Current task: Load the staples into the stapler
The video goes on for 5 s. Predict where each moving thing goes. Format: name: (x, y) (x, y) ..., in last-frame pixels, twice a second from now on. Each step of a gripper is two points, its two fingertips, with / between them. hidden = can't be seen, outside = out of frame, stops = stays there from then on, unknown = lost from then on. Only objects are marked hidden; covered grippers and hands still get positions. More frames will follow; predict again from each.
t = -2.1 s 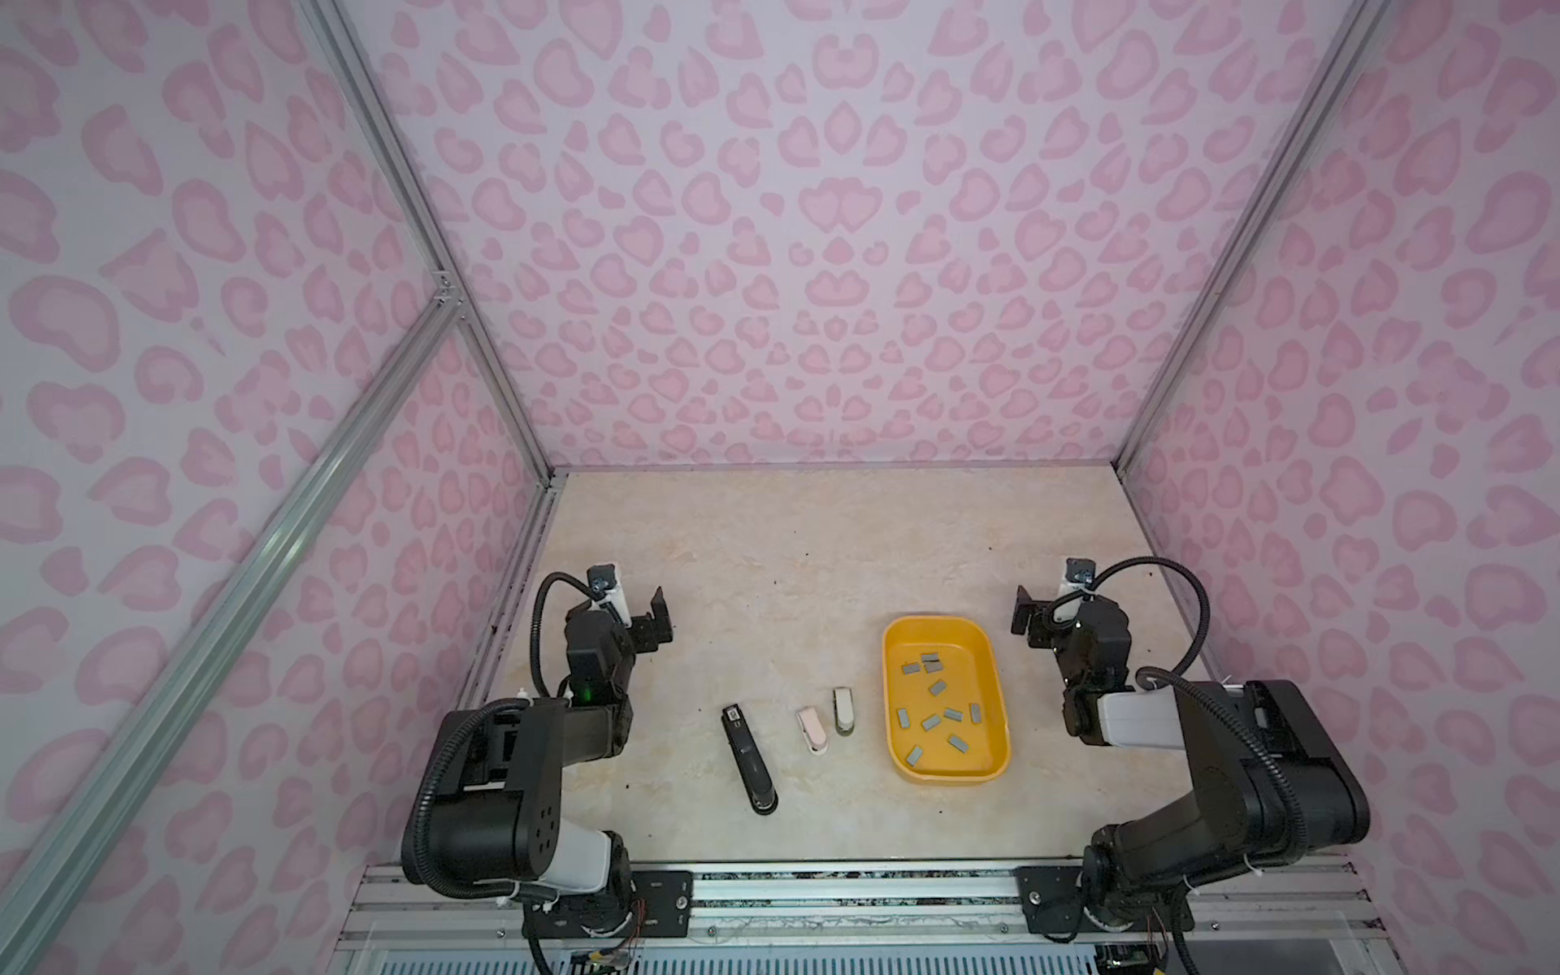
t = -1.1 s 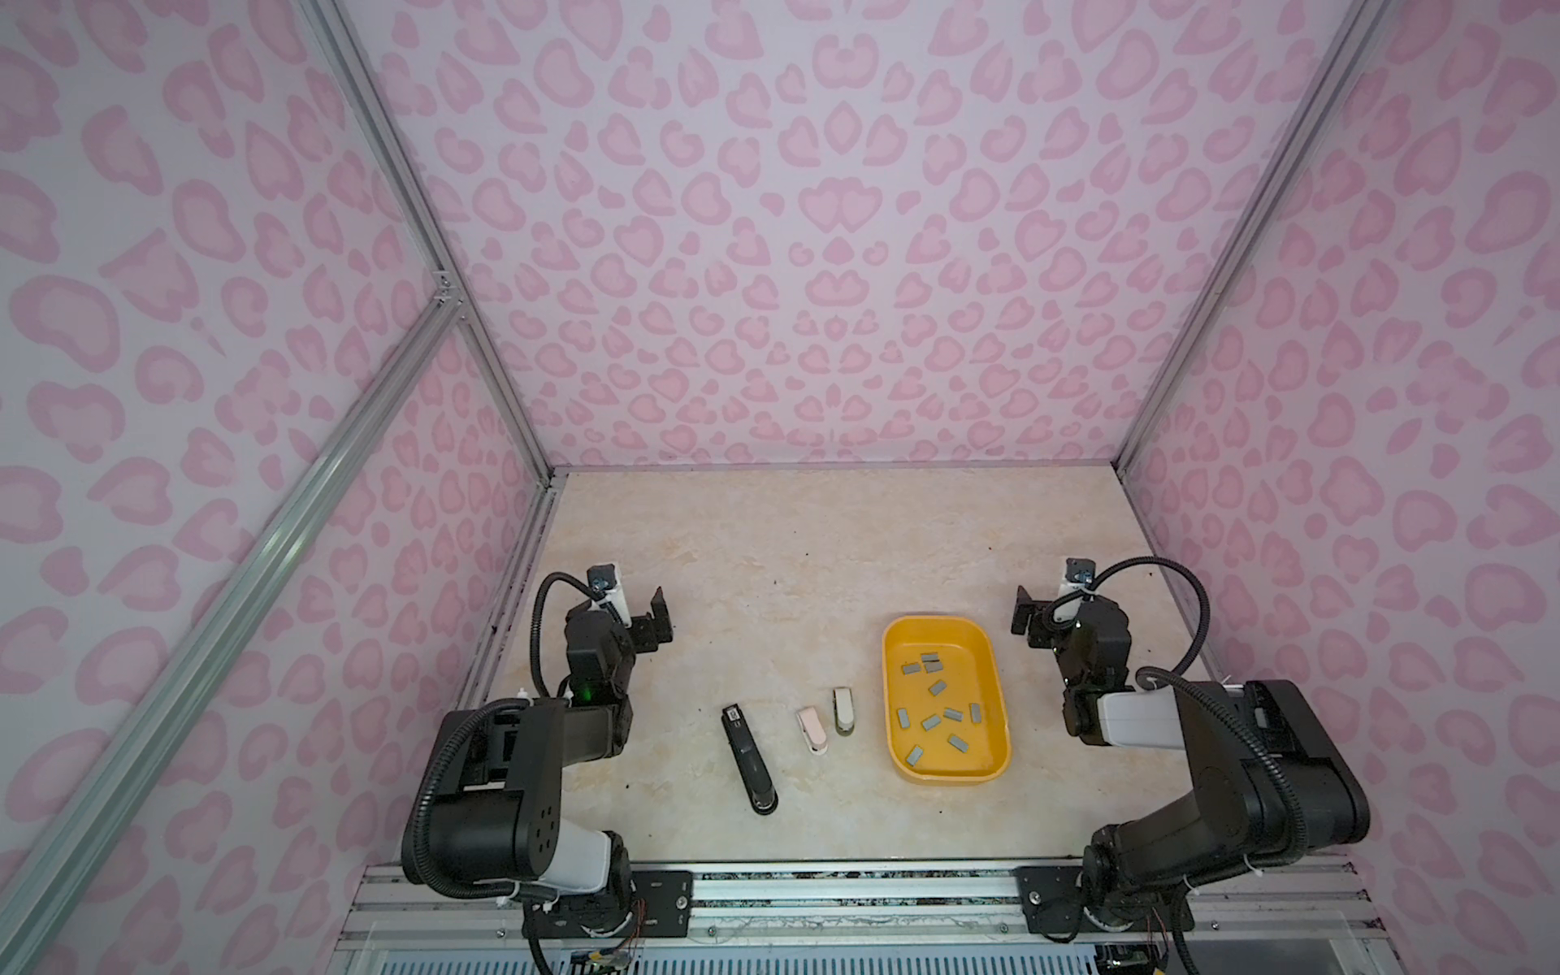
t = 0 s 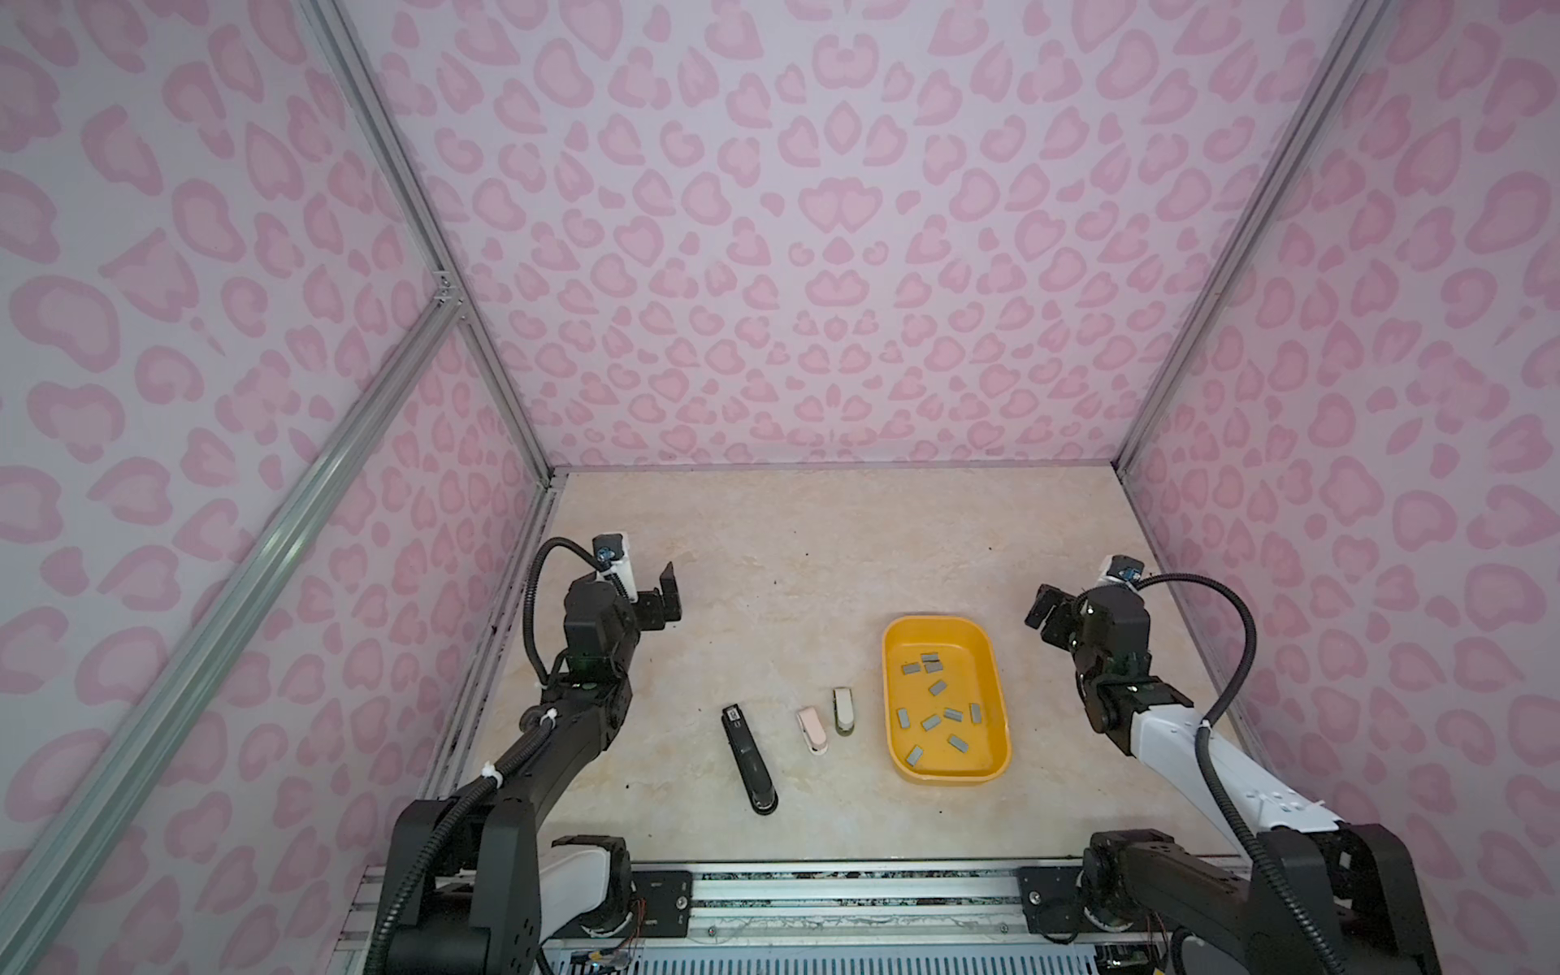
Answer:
robot's left gripper: (610, 568)/(672, 567) (606, 565)/(673, 569) (581, 508)/(635, 494) (674, 470)/(727, 505) (760, 567)/(775, 615) (797, 626)/(795, 675) (809, 648)/(801, 695) (827, 655)/(813, 699) (845, 670)/(820, 708) (863, 682)/(834, 712) (864, 696)/(838, 719)
robot's right gripper: (1043, 589)/(1103, 612) (1050, 580)/(1103, 611) (1002, 623)/(1048, 623) (956, 627)/(1002, 625) (880, 623)/(935, 615) (856, 656)/(908, 647) (880, 673)/(916, 667) (899, 667)/(922, 664) (935, 650)/(967, 643) (921, 670)/(943, 656) (979, 655)/(1010, 643)

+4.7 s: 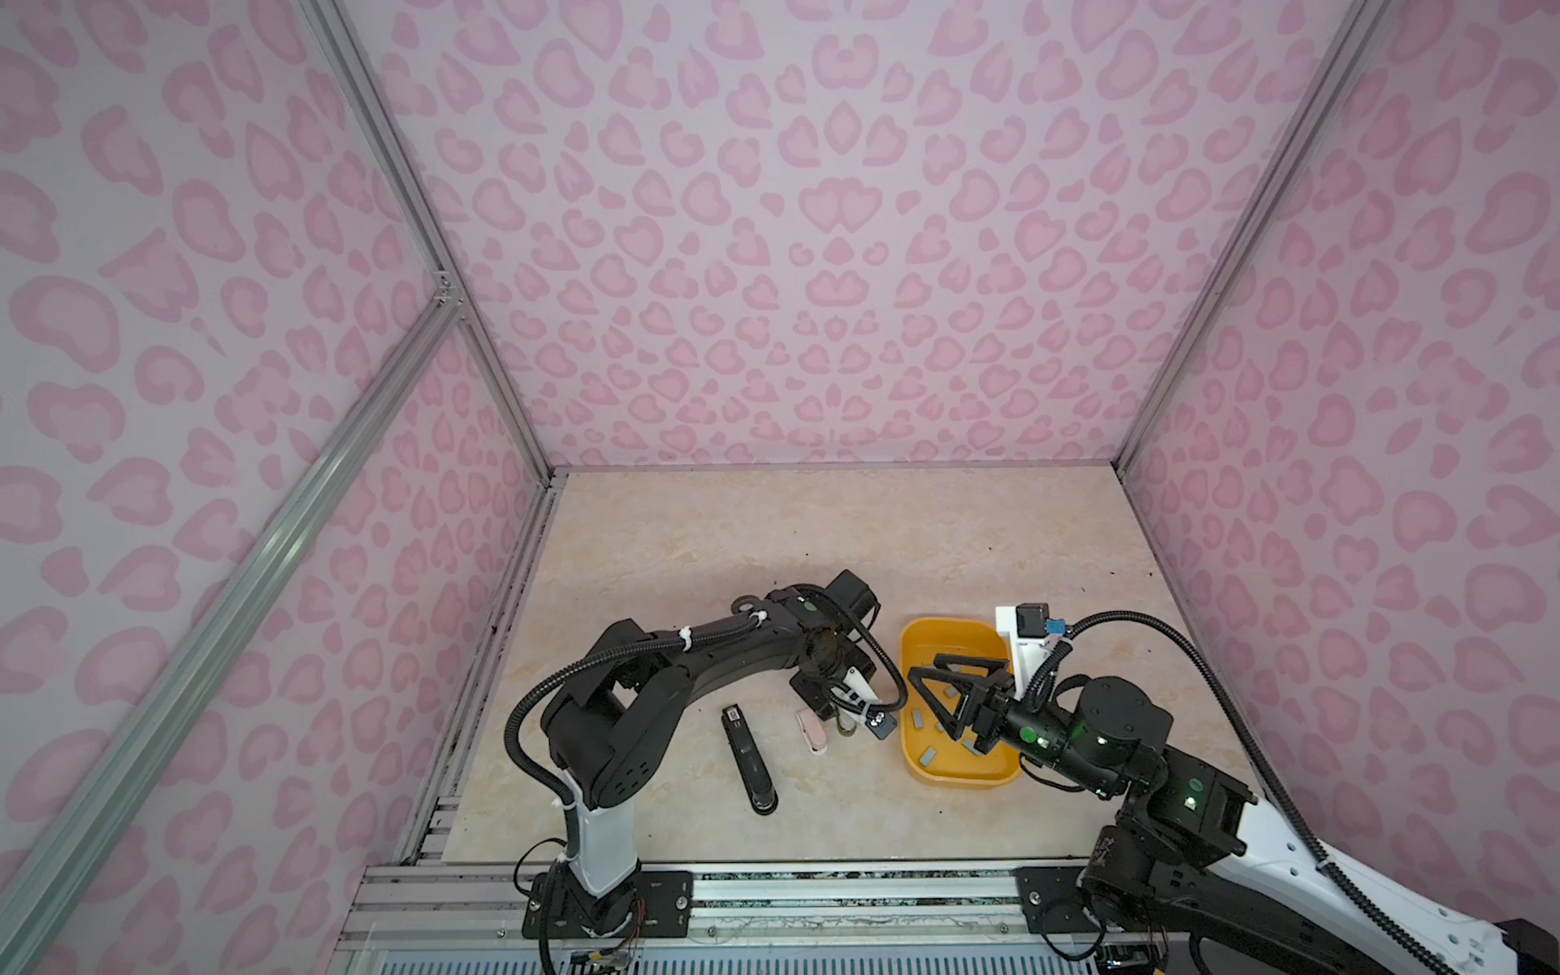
beige mini stapler: (843, 709) hidden hidden hidden hidden hidden hidden hidden hidden (851, 653) (857, 659)
robot's left gripper: (865, 685)/(837, 712) (867, 704)/(843, 725) (862, 709)/(843, 726) (863, 714)/(850, 724) (872, 691)/(863, 703) (867, 606)/(873, 621) (832, 654)/(841, 667) (822, 652)/(831, 665) (819, 653)/(828, 666) (839, 647)/(848, 661) (863, 658)/(870, 673)
robot's right gripper: (910, 671)/(933, 658) (1004, 647)/(1040, 640) (998, 648)/(1037, 643) (991, 649)/(1030, 645) (995, 646)/(1036, 645) (990, 652)/(1027, 653) (940, 644)/(972, 644) (898, 625)/(930, 620) (869, 613)/(894, 607) (877, 651)/(903, 641) (876, 658)/(898, 651)

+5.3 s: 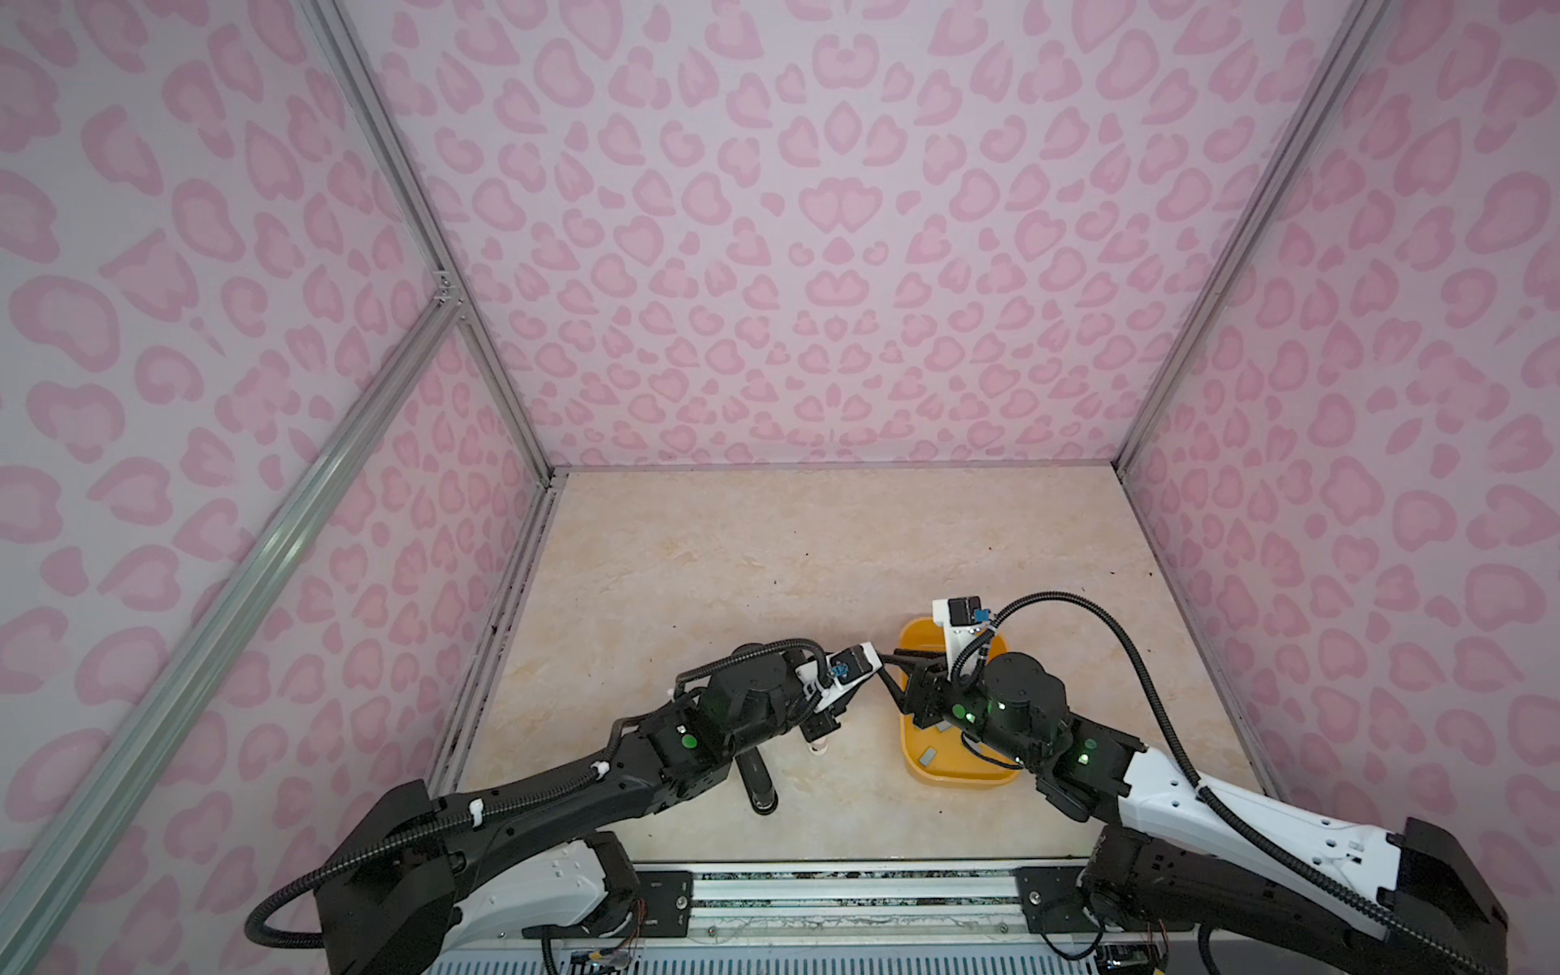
beige mini stapler: (863, 663) (868, 668) (868, 672) (868, 675) (858, 673) (850, 675) (844, 675) (839, 683) (851, 703) (860, 719) (865, 730)
robot's left gripper: (863, 660)/(871, 675) (866, 666)/(873, 682) (866, 673)/(873, 689) (862, 668)/(869, 685) (861, 669)/(867, 685) (861, 671)/(868, 687) (854, 669)/(861, 685) (833, 663)/(841, 679) (860, 693)/(864, 712) (867, 711)/(868, 730) (874, 723)/(874, 742)
robot's right gripper: (872, 661)/(891, 655) (885, 659)/(896, 657) (889, 659)/(901, 658) (905, 653)/(915, 650) (862, 672)/(870, 668) (864, 668)/(873, 665) (867, 664)/(879, 660) (895, 688)/(926, 663) (870, 771)/(881, 725) (866, 783)/(875, 735) (858, 789)/(865, 741)

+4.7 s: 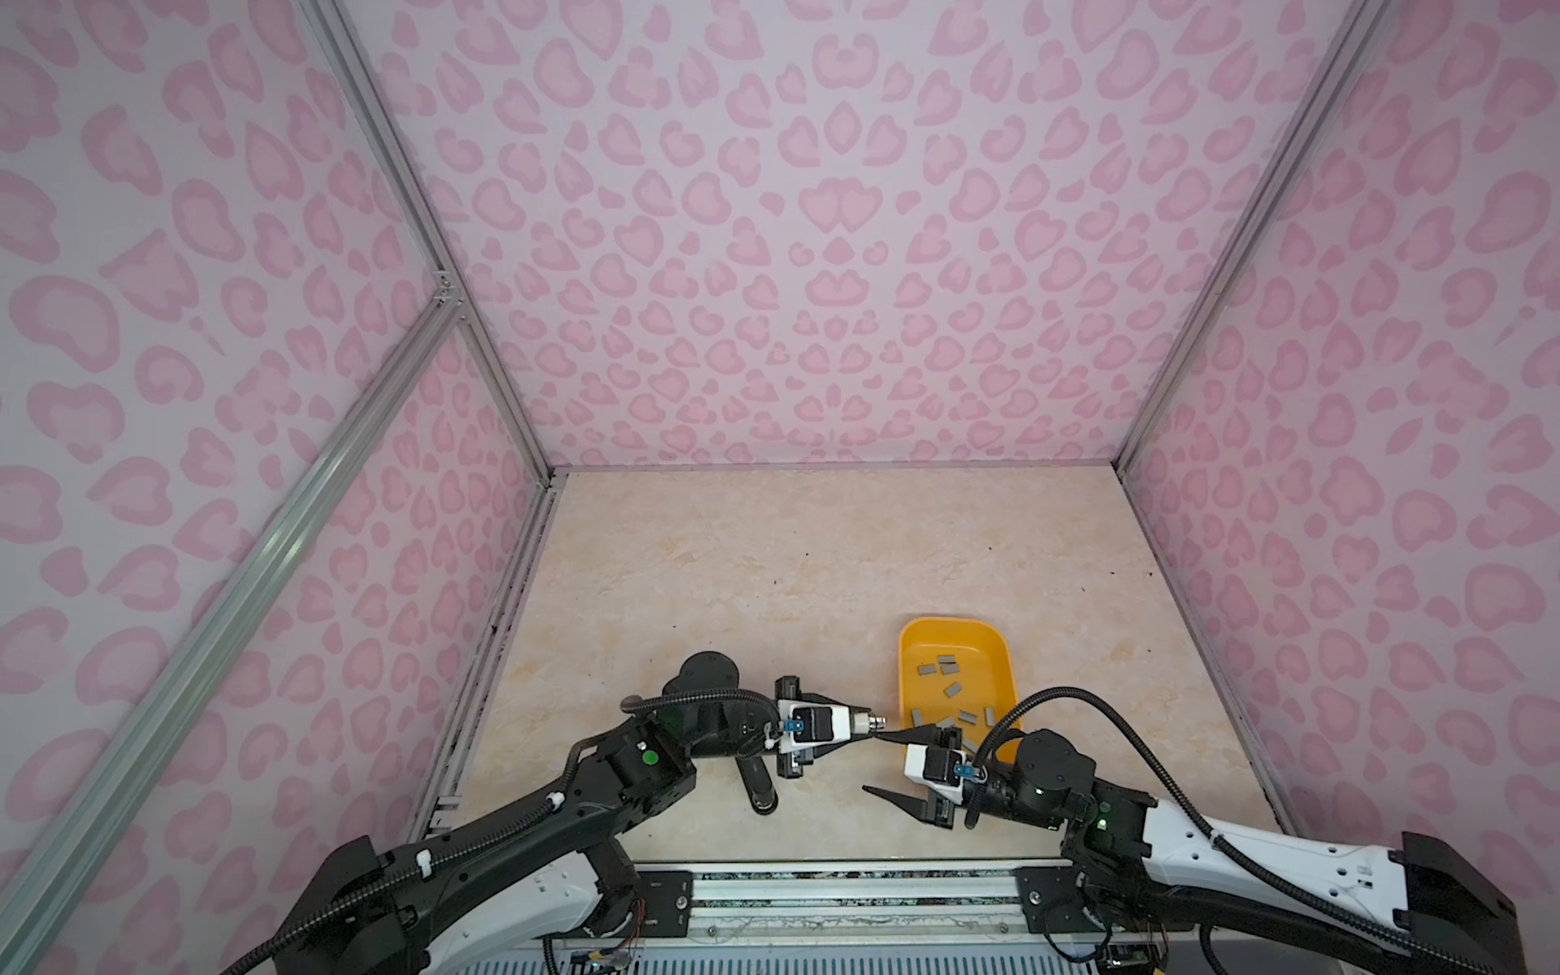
beige mini stapler: (863, 724) (867, 733) (872, 747) (877, 765) (876, 770) (873, 757) (856, 721) hidden hidden hidden hidden
robot's left gripper: (869, 715)/(870, 735) (874, 727)/(874, 746) (879, 741)/(877, 761) (882, 759)/(879, 779) (883, 765)/(879, 785) (880, 757)/(877, 777) (854, 679)/(867, 730) (725, 574)/(796, 606) (647, 571)/(713, 560) (641, 577)/(710, 563) (632, 579)/(699, 564)
robot's right gripper: (863, 787)/(871, 738) (861, 783)/(870, 733) (883, 781)/(898, 721) (865, 781)/(876, 728) (858, 779)/(866, 737) (850, 769)/(853, 750) (848, 736)/(854, 718) (847, 688)/(859, 677) (876, 679)/(890, 674) (837, 683)/(851, 679) (837, 697)/(851, 694)

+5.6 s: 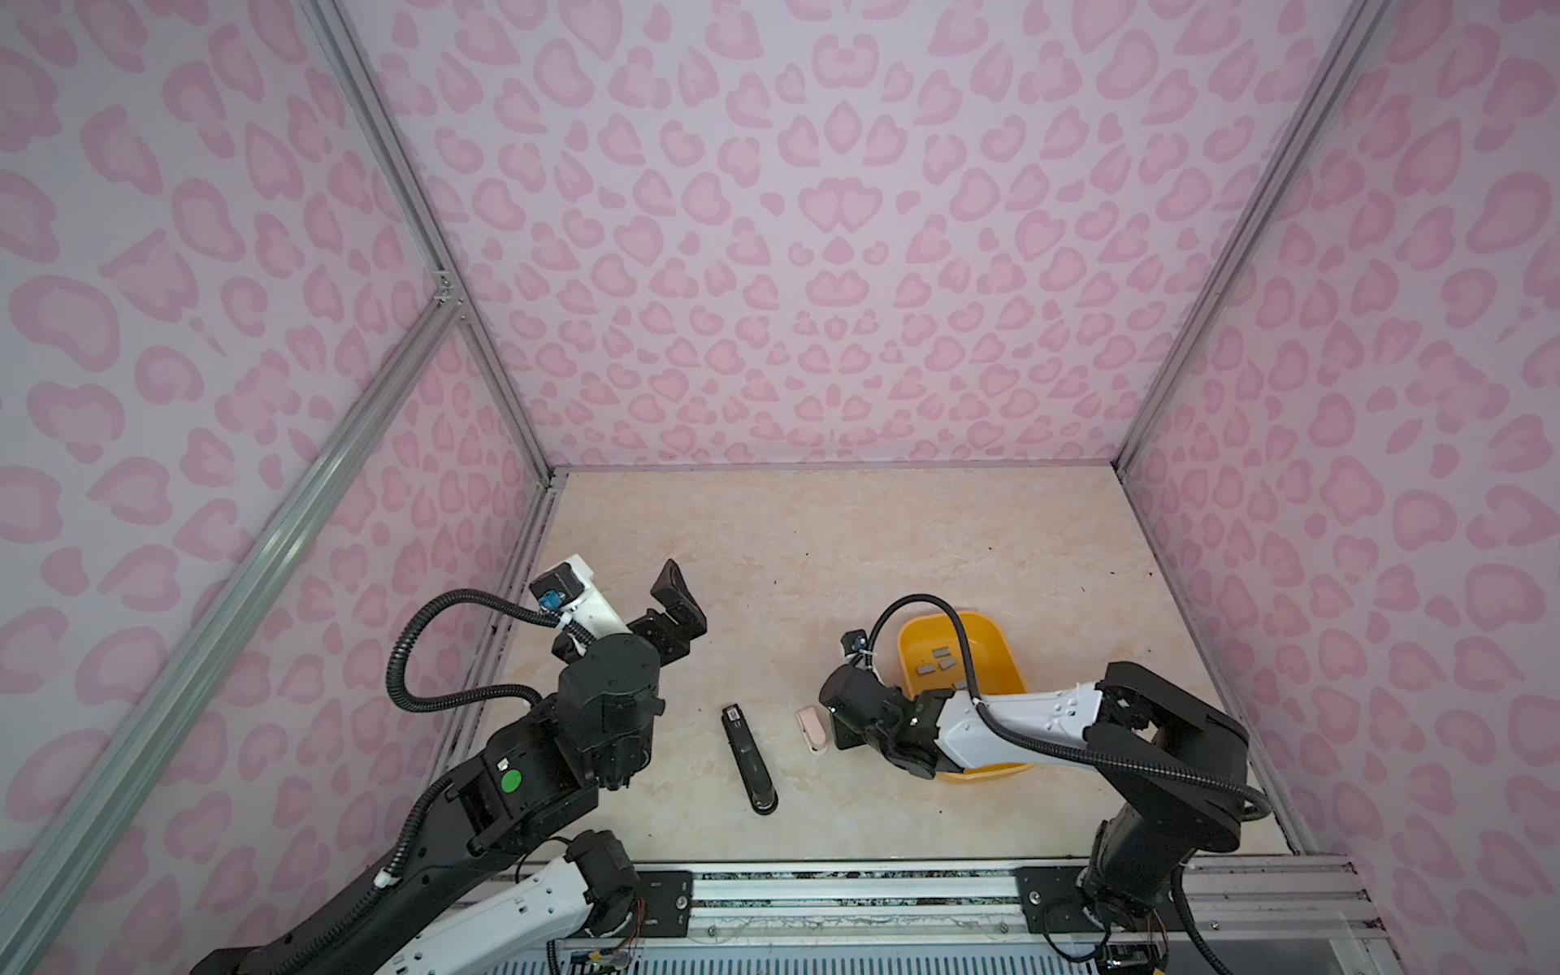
robot's left gripper: (606, 597)/(676, 563) (596, 605)/(665, 568) (663, 602)/(732, 604) (714, 597)/(778, 618) (767, 627)/(804, 660) (789, 655)/(812, 696) (813, 681)/(822, 722) (803, 700)/(807, 739) (806, 713)/(806, 752) (825, 711)/(823, 745) (835, 725)/(833, 755)
robot's right gripper: (837, 704)/(856, 699) (841, 679)/(867, 673) (905, 636)/(942, 629) (940, 647)/(977, 640) (961, 657)/(997, 650) (945, 662)/(985, 653) (928, 659)/(970, 648) (932, 657)/(974, 646) (936, 657)/(977, 647) (925, 660)/(966, 650) (919, 662)/(961, 651)

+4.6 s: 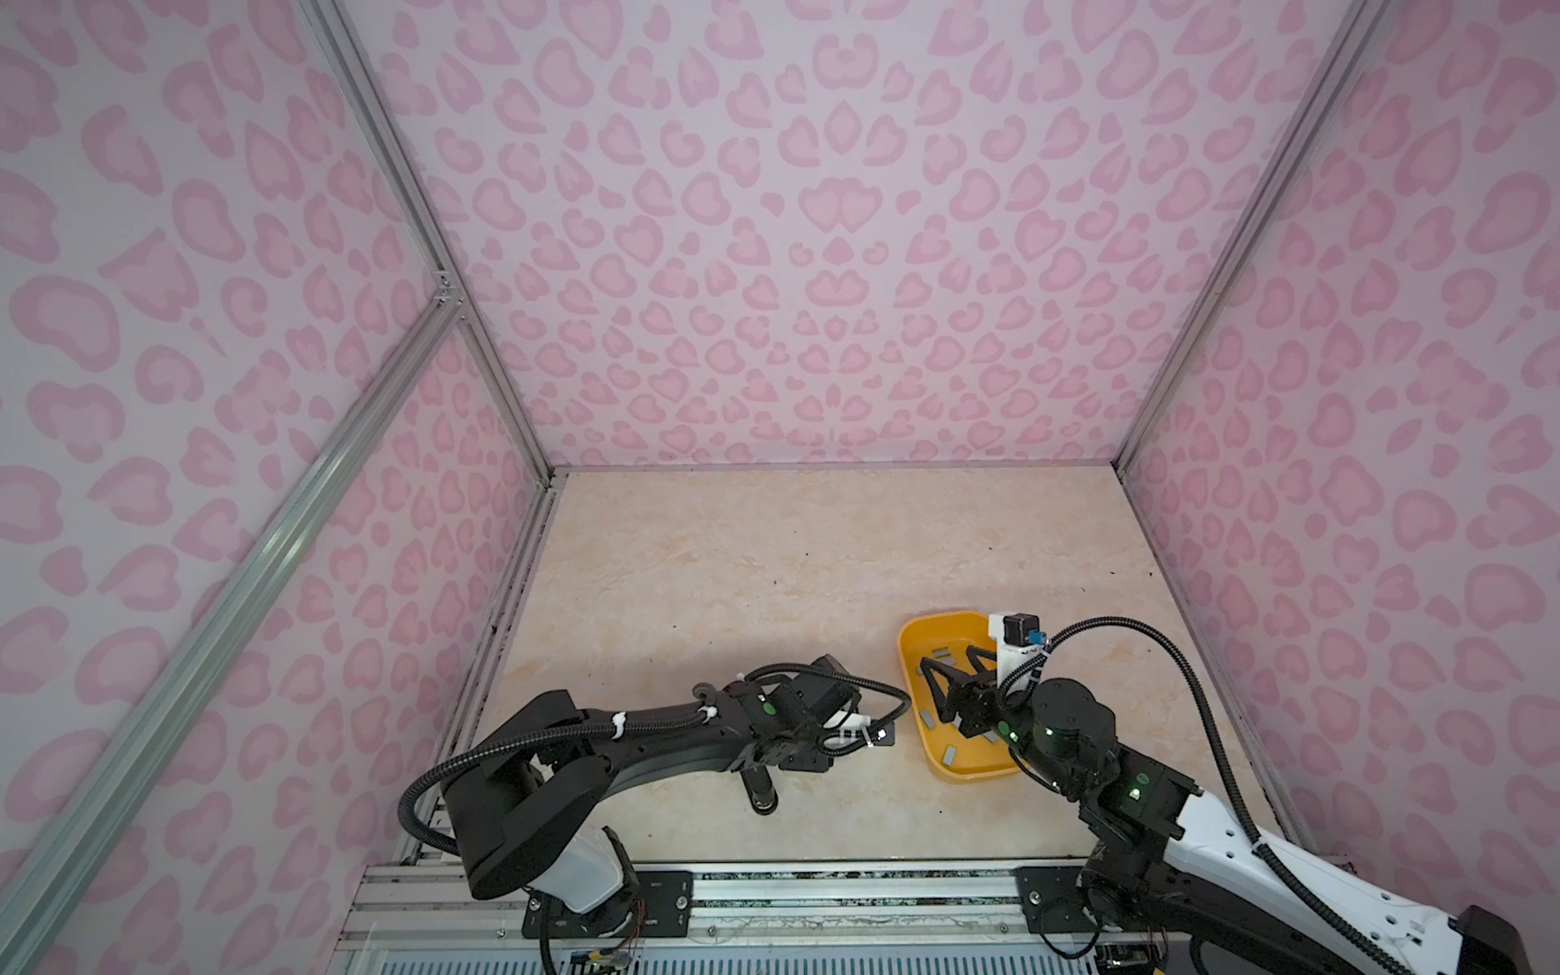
pink mini stapler: hidden hidden hidden hidden hidden hidden (812, 670) (825, 682) (831, 682) (829, 704) (824, 699)
robot's left gripper: (827, 712)/(825, 746) (835, 726)/(833, 754) (831, 722)/(829, 754) (826, 722)/(825, 750) (825, 721)/(825, 738) (814, 674)/(820, 690) (807, 665)/(817, 678) (822, 672)/(831, 687) (830, 677)/(838, 692) (840, 690)/(847, 707) (833, 690)/(840, 707)
robot's right gripper: (923, 661)/(965, 650) (919, 661)/(961, 651) (926, 656)/(968, 646) (929, 655)/(971, 645) (931, 656)/(973, 646) (918, 661)/(953, 653) (857, 679)/(889, 662) (838, 693)/(868, 674) (840, 687)/(863, 675) (859, 673)/(880, 667) (863, 678)/(885, 667)

